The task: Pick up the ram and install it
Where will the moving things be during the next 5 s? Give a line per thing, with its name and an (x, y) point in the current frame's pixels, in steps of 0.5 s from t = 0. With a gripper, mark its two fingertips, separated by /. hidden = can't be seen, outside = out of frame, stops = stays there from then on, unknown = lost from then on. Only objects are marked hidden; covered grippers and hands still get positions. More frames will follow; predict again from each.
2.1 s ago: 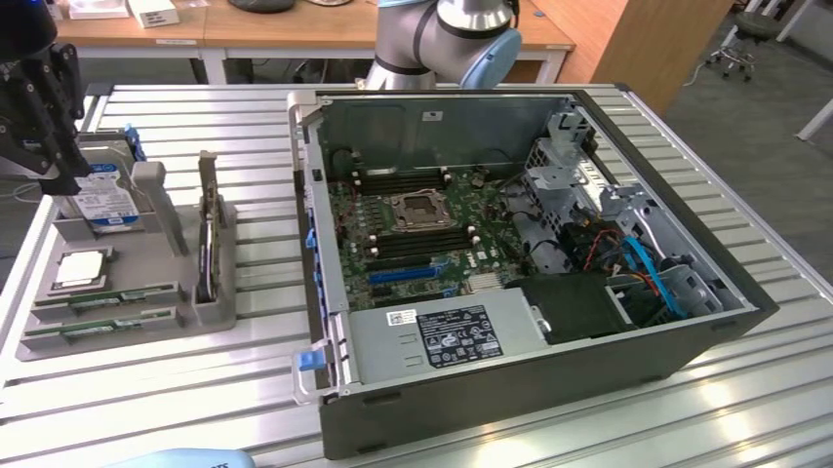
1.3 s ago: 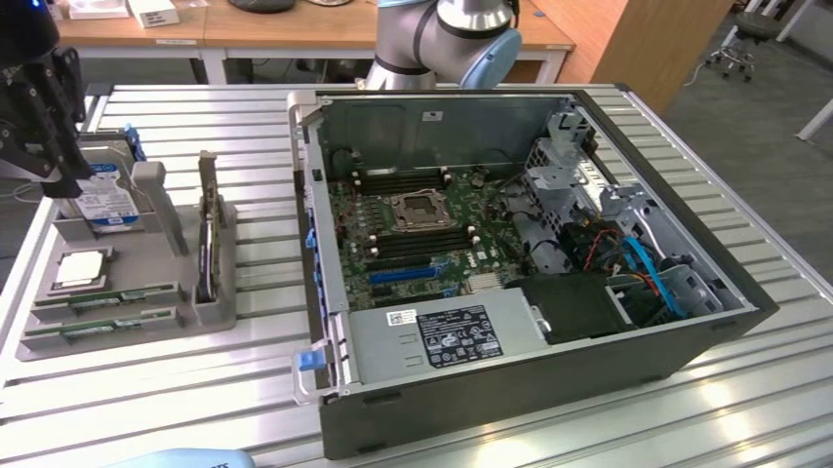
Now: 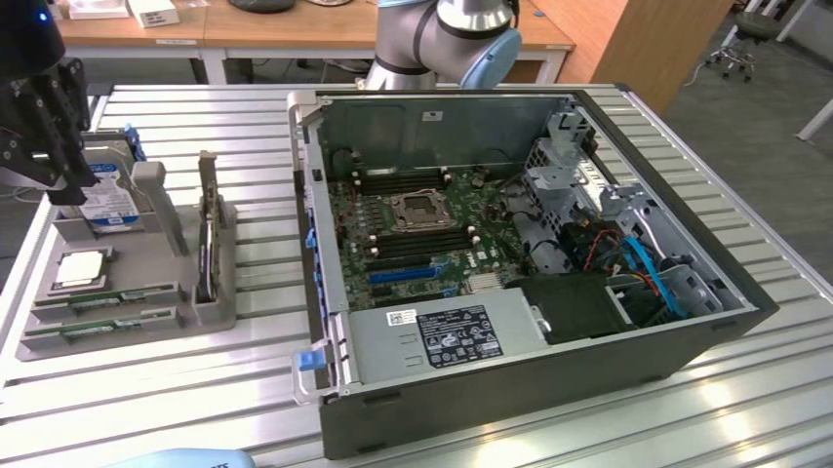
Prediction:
black robot gripper: (68, 203)/(83, 183) (70, 206)/(85, 186) (72, 209)/(88, 189) (74, 213)/(90, 192) (76, 215)/(91, 196) (78, 218)/(93, 198) (79, 220)/(95, 201) (81, 223)/(96, 204) (83, 226)/(97, 207) (85, 229)/(100, 210) (87, 233)/(102, 213)

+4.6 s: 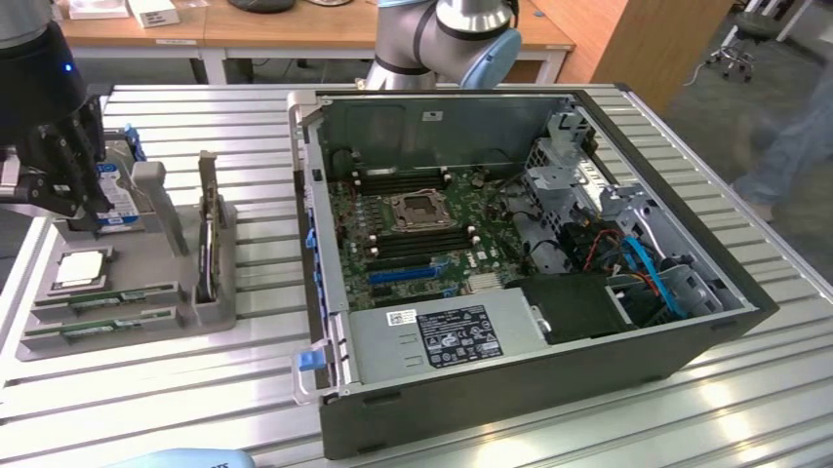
black robot gripper: (86, 230)/(100, 211) (87, 233)/(102, 214) (89, 236)/(103, 217) (92, 239)/(105, 220) (94, 242)/(107, 224) (97, 245)/(110, 227) (99, 248)/(111, 230) (101, 250)/(113, 232) stops

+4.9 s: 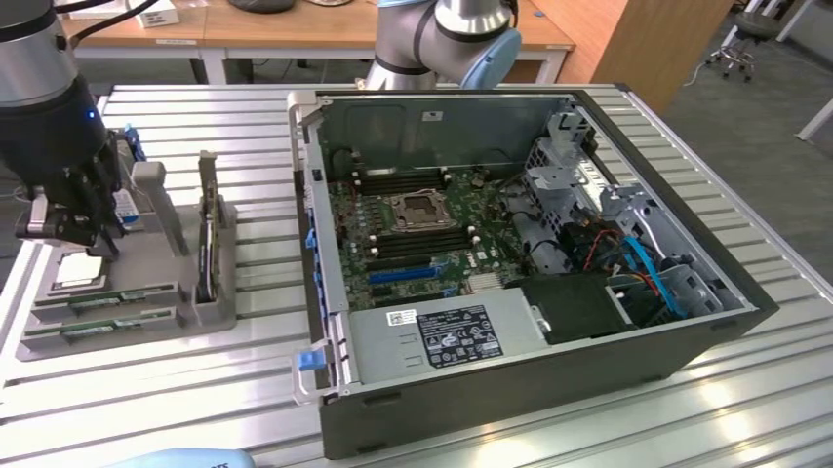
black robot gripper: (103, 254)/(115, 235) (99, 257)/(111, 239) (95, 260)/(108, 242) (92, 263)/(105, 244) stops

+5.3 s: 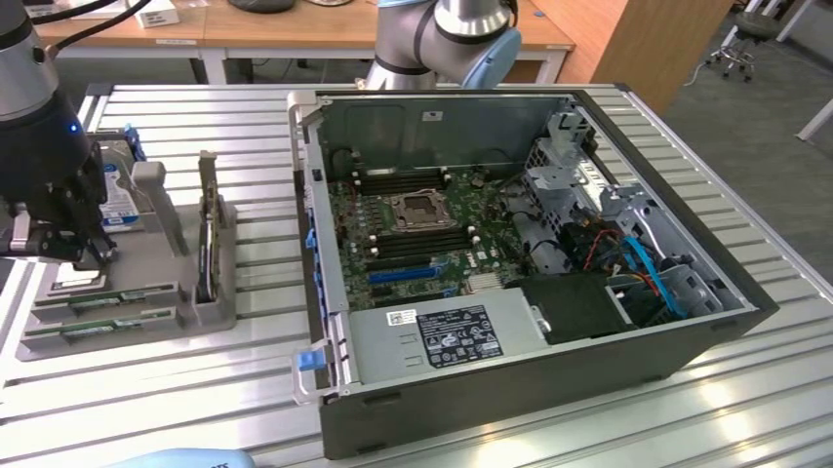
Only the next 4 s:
black robot gripper: (88, 269)/(103, 250) (90, 271)/(104, 251) (92, 272)/(106, 253) (94, 274)/(107, 254) (96, 275)/(108, 256) (97, 277)/(110, 257) (99, 279)/(111, 259) stops

